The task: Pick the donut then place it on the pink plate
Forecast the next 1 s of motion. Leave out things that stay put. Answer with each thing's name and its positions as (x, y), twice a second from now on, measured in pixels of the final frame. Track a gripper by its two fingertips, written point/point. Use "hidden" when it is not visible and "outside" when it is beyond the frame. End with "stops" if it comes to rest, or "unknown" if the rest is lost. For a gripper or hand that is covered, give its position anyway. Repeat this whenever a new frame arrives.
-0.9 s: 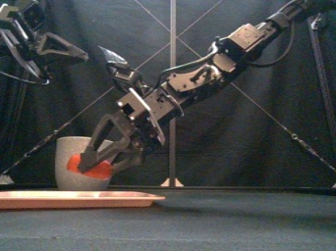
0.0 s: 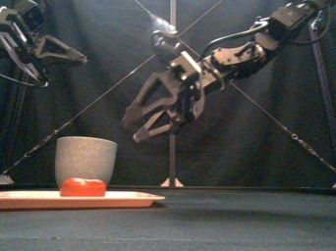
right gripper: (124, 126)/(135, 140) (196, 92)/(196, 111) (244, 71)/(238, 93)

